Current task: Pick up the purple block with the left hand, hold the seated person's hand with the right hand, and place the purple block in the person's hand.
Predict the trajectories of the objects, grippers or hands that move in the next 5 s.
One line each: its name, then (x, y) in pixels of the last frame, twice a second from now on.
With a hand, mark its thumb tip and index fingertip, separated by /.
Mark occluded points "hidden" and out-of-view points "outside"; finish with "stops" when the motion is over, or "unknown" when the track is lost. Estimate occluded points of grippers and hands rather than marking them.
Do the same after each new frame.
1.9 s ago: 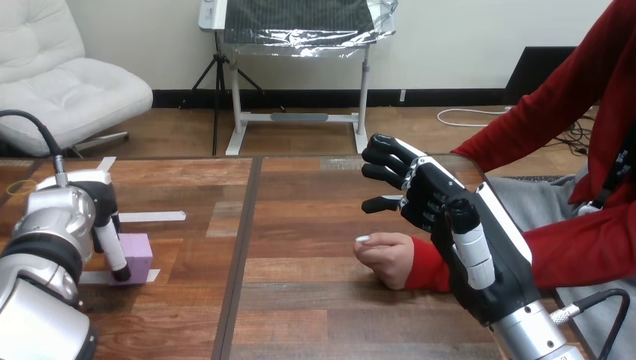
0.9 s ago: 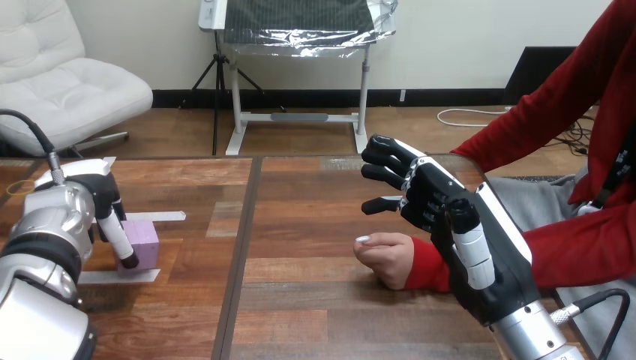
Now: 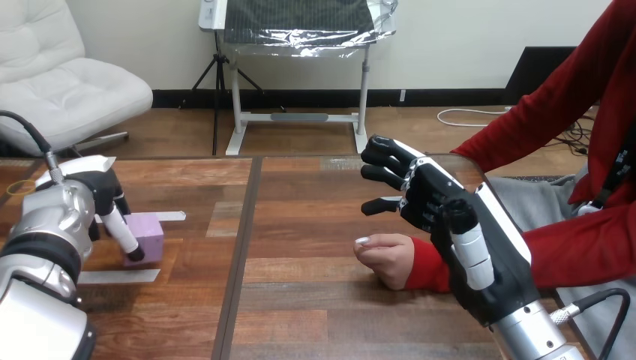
purple block: (142, 239) (156, 224) (177, 209) (190, 201) (200, 199) (207, 197) stops
left robot hand: (137, 256)/(128, 216) (153, 242)/(140, 203) (174, 228)/(160, 188) (188, 220)/(176, 180) (198, 219)/(187, 179) (203, 217)/(194, 176) (206, 214)/(197, 173) (207, 214)/(198, 173) (207, 215)/(199, 174) stops
right robot hand: (456, 208)/(372, 142) (425, 214)/(370, 152) (420, 222)/(388, 160) (420, 225)/(413, 154) (425, 226)/(431, 140) (432, 235)/(440, 144) (442, 248)/(444, 158) (448, 265)/(443, 183) (454, 279)/(444, 199) (460, 292)/(445, 214) (465, 304)/(447, 229)

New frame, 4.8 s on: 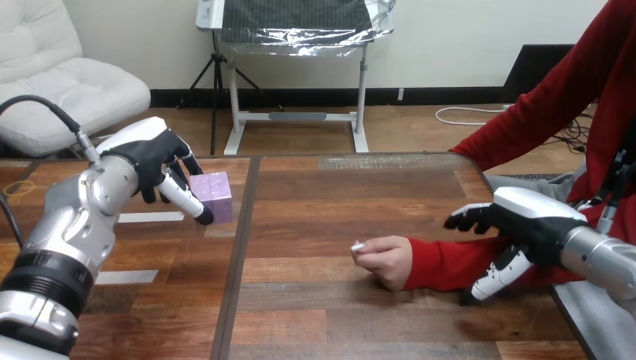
right robot hand: (464, 299)/(446, 224) (467, 311)/(449, 237) (459, 304)/(443, 237) (445, 299)/(437, 237) (431, 295)/(433, 236) (430, 295)/(437, 234) (429, 292)/(438, 232) (430, 289)/(439, 230) (434, 289)/(441, 229) (440, 289)/(445, 227) (444, 286)/(448, 224)

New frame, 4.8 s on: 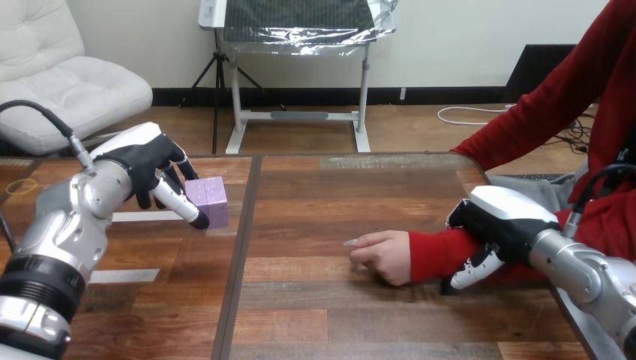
purple block: (207, 203) (207, 203) (207, 203) (208, 203) (210, 203) (213, 201) (228, 194) (247, 197) (264, 204) (280, 198) (293, 190)
left robot hand: (202, 223)/(195, 180) (202, 223)/(195, 180) (202, 223)/(195, 180) (204, 223)/(197, 180) (206, 223)/(199, 180) (209, 222)/(202, 179) (224, 216)/(215, 172) (243, 219)/(234, 175) (261, 225)/(252, 181) (276, 219)/(267, 176) (289, 210)/(280, 167)
right robot hand: (443, 288)/(447, 226) (444, 283)/(449, 222) (441, 271)/(447, 211) (434, 259)/(442, 197) (426, 247)/(435, 183) (420, 240)/(430, 175) (421, 242)/(432, 177) (421, 242)/(432, 177) (417, 242)/(429, 178) (410, 241)/(422, 178) (403, 239)/(415, 177)
person's hand: (345, 244)/(353, 266) (346, 241)/(352, 264) (344, 214)/(330, 251) (338, 187)/(313, 237) (329, 167)/(301, 223) (321, 163)/(296, 219) (322, 166)/(298, 220) (324, 161)/(299, 220) (324, 161)/(297, 225) (317, 164)/(292, 233) (309, 164)/(287, 238)

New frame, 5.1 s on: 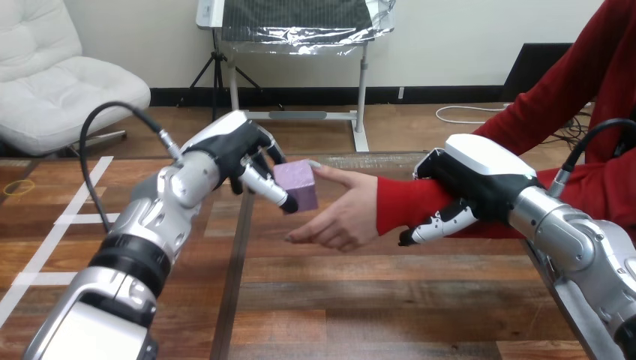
purple block: (295, 187) (305, 178) (311, 174) (312, 176) (312, 178) (314, 181) (314, 183) (315, 184) (316, 185) stops
left robot hand: (291, 207)/(282, 164) (302, 200)/(293, 156) (308, 197)/(298, 153) (307, 198)/(301, 156) (307, 199)/(303, 158) (309, 202)/(304, 161) (310, 203)/(304, 162) (311, 204)/(305, 162) (313, 202)/(308, 161) (316, 198)/(312, 160) (316, 194)/(313, 154)
right robot hand: (401, 239)/(414, 177) (391, 232)/(405, 170) (384, 228)/(398, 164) (380, 226)/(393, 162) (378, 226)/(391, 162) (379, 228)/(391, 163) (381, 230)/(392, 163) stops
person's hand: (308, 163)/(286, 238) (303, 152)/(279, 226) (297, 144)/(277, 221) (294, 155)/(279, 222) (292, 163)/(281, 224) (292, 167)/(284, 227) (292, 168)/(285, 228) stops

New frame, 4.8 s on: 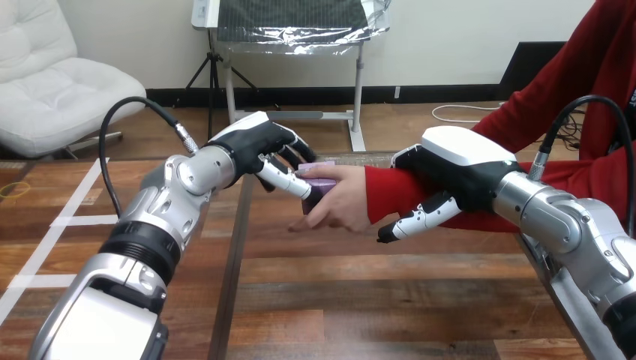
purple block: (319, 188) (319, 189) (320, 190) (321, 194) (323, 199) (323, 199) (324, 209) (330, 217) (347, 224) (363, 231) (364, 231)
left robot hand: (317, 196)/(314, 159) (315, 191)/(311, 146) (313, 186)/(307, 133) (303, 191)/(297, 138) (295, 189)/(286, 141) (298, 180)/(286, 140) (296, 179)/(287, 141) (292, 180)/(286, 143) (285, 186)/(279, 149) (279, 191)/(273, 154) (277, 181)/(273, 143)
right robot hand: (381, 235)/(394, 165) (381, 234)/(394, 164) (381, 233)/(395, 163) (377, 234)/(393, 168) (373, 231)/(386, 174) (370, 227)/(383, 174) (376, 221)/(382, 177) (380, 212)/(381, 170) (380, 199)/(378, 151) (381, 186)/(376, 132) (391, 187)/(375, 122)
person's hand: (296, 173)/(289, 229) (296, 170)/(289, 226) (296, 166)/(288, 224) (304, 172)/(290, 230) (305, 177)/(292, 235) (305, 178)/(292, 235) (305, 188)/(293, 245) (315, 198)/(300, 252) (338, 209)/(316, 253) (362, 220)/(332, 254) (363, 221)/(332, 253)

